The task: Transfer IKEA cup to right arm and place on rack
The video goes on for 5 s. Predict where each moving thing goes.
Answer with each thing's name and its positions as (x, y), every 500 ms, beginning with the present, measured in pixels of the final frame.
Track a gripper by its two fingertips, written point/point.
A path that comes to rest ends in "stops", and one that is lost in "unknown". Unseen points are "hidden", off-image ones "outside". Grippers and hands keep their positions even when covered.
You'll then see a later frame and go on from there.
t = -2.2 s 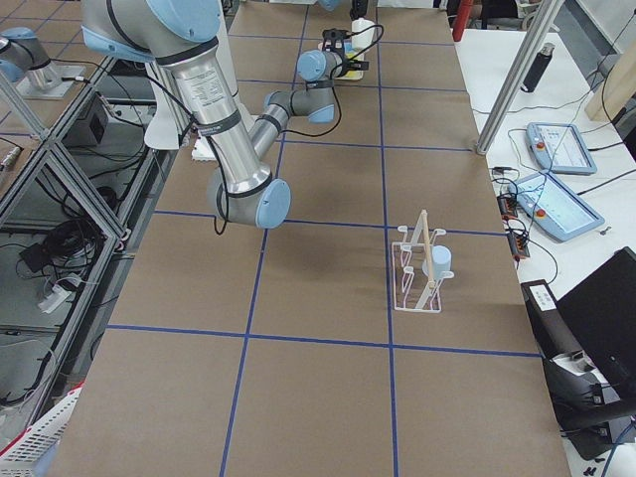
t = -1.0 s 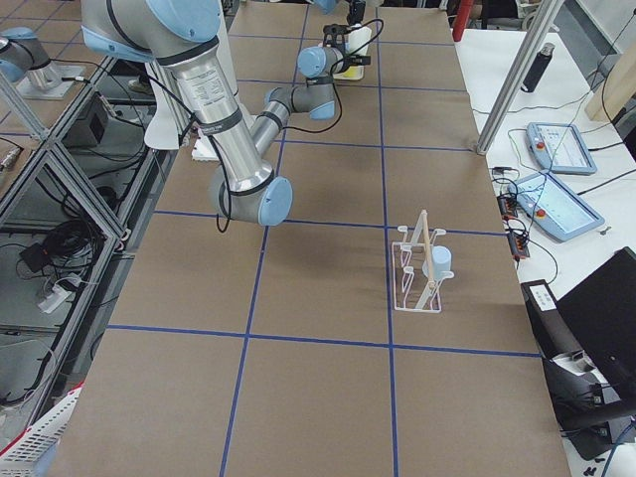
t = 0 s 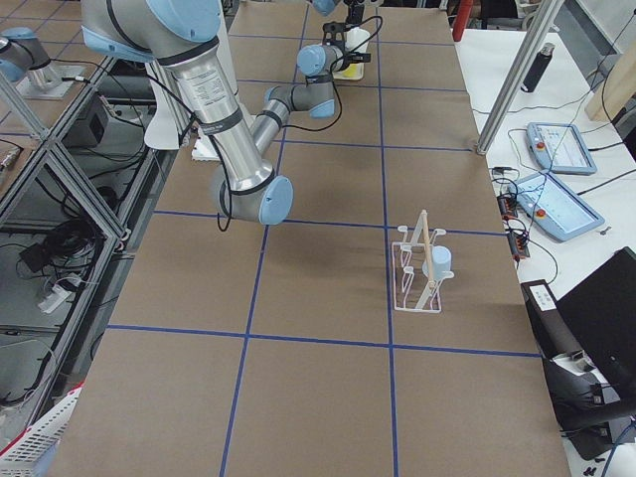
white cup: (358, 41) (357, 41) (357, 42) (359, 45) (373, 58) (384, 79) (388, 119) (393, 159) (401, 199) (410, 226) (411, 231)
robot's left gripper: (356, 40)/(356, 40) (355, 41)/(355, 41) (355, 41)/(355, 41) (355, 41)/(356, 41) (357, 37)/(362, 30) (363, 28)/(364, 25) (361, 12)/(359, 14) (359, 12)/(355, 16) stops
robot's right gripper: (345, 56)/(367, 56) (346, 55)/(367, 55) (349, 56)/(366, 56) (350, 57)/(366, 57) (358, 64)/(374, 64) (374, 88)/(391, 86) (379, 128)/(397, 123) (388, 172)/(407, 162) (396, 216)/(416, 201) (409, 238)/(426, 221) (409, 241)/(424, 226)

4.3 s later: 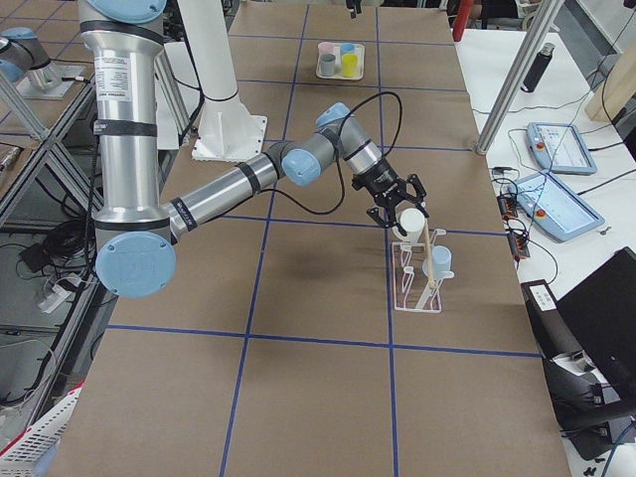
white cup: (409, 225) (410, 230) (411, 235) (410, 241) (407, 247) (403, 254) stops
robot's right gripper: (407, 235)/(426, 219) (408, 240)/(424, 224) (410, 243)/(425, 227) (412, 248)/(426, 233) (408, 253)/(423, 239) (406, 253)/(420, 239) (401, 255)/(421, 235) (405, 233)/(424, 213) (391, 200)/(414, 181) (379, 157)/(402, 152) (364, 133)/(385, 140)

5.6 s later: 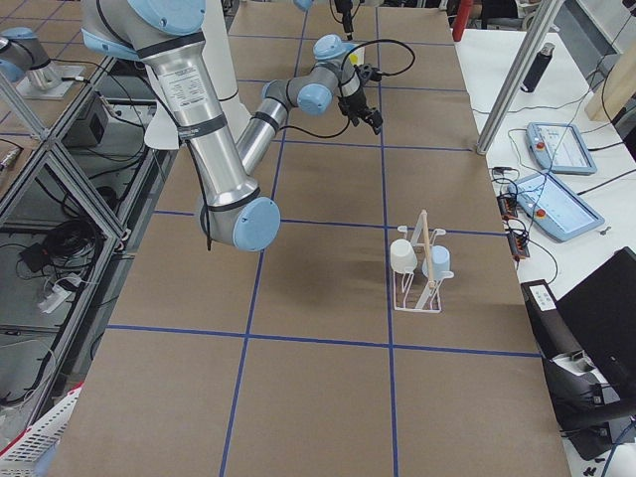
light blue cup: (347, 52) (347, 52) (347, 52) (347, 52) (347, 52) (350, 46) (355, 39) (365, 24) (370, 22) (367, 35) (365, 47)
robot's left gripper: (352, 31)/(350, 38) (349, 37)/(349, 43) (347, 39)/(347, 42) (347, 41)/(347, 43) (347, 43)/(347, 45) (347, 44)/(347, 44) (355, 28)/(355, 28) (364, 13)/(364, 13) (373, 3)/(373, 3) (368, 20)/(368, 19) (361, 45)/(361, 44)
robot's right gripper: (357, 125)/(377, 133) (358, 125)/(377, 132) (358, 126)/(377, 133) (356, 128)/(376, 135) (356, 129)/(375, 136) (356, 129)/(375, 136) (356, 124)/(376, 131) (361, 117)/(382, 124) (361, 111)/(382, 117) (355, 104)/(378, 107) (349, 92)/(372, 94)

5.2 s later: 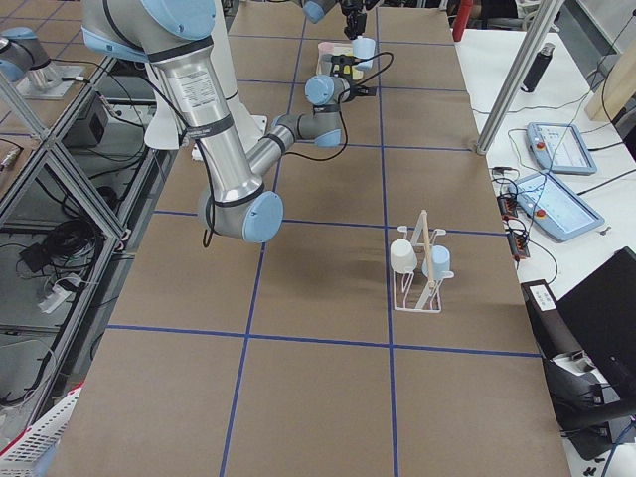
light blue cup: (364, 52) (359, 61) (358, 63) (358, 63) (358, 63) (358, 63) (358, 63) (358, 63) (366, 68) (374, 74) (385, 93)
robot's left gripper: (360, 49)/(360, 48) (355, 59)/(355, 59) (354, 60)/(354, 60) (354, 60)/(354, 60) (354, 60)/(355, 60) (354, 60)/(355, 60) (355, 60)/(355, 60) (355, 60)/(355, 60) (352, 62)/(358, 57) (355, 56)/(365, 47) (361, 49)/(367, 47)
robot's right gripper: (349, 89)/(371, 91) (347, 81)/(370, 82) (345, 79)/(369, 79) (346, 78)/(369, 78) (348, 78)/(370, 77) (347, 78)/(369, 77) (348, 78)/(369, 77) (350, 78)/(368, 77) (352, 79)/(368, 77) (360, 83)/(376, 82) (381, 100)/(398, 99)

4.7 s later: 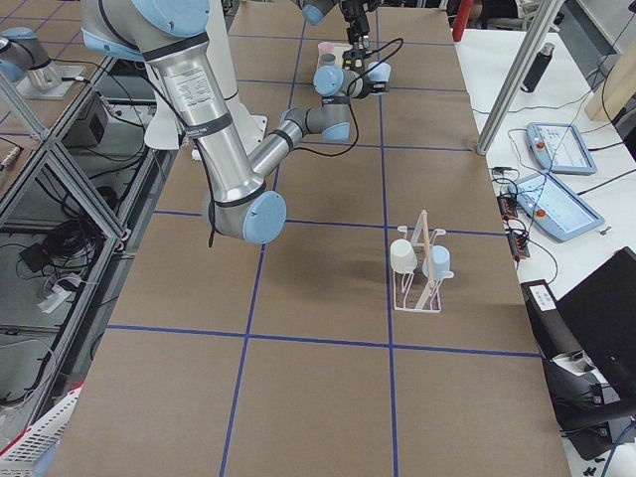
light blue cup: (378, 77) (393, 109) (403, 145) (402, 192) (400, 238) (401, 273) (408, 273) stops
robot's left gripper: (359, 53)/(366, 48) (362, 41)/(365, 42) (359, 19)/(360, 22) (357, 12)/(356, 16) stops
robot's right gripper: (370, 90)/(387, 89) (387, 113)/(404, 111) (396, 160)/(415, 153) (394, 217)/(415, 205) (390, 263)/(410, 248) (398, 285)/(417, 268) (408, 281)/(425, 264) stops

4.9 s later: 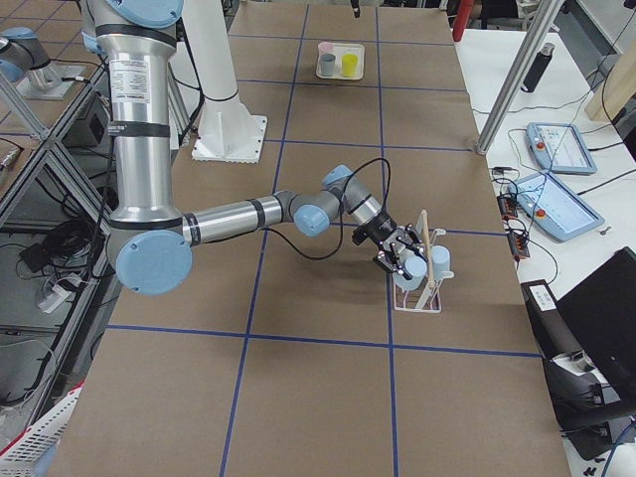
robot's left gripper: (358, 13)/(357, 17) (358, 13)/(357, 17) (358, 13)/(357, 17) (358, 13)/(357, 17) (359, 13)/(358, 16) (358, 21)/(357, 26) (358, 38)/(358, 46) (357, 49)/(356, 57) (355, 50)/(354, 57) (351, 51)/(350, 56) (349, 55)/(349, 57)
robot's right gripper: (411, 279)/(425, 263) (407, 280)/(426, 259) (408, 262)/(427, 240) (393, 231)/(416, 211) (378, 193)/(404, 186) (369, 155)/(392, 163) (357, 137)/(379, 149) (354, 129)/(376, 140) stops

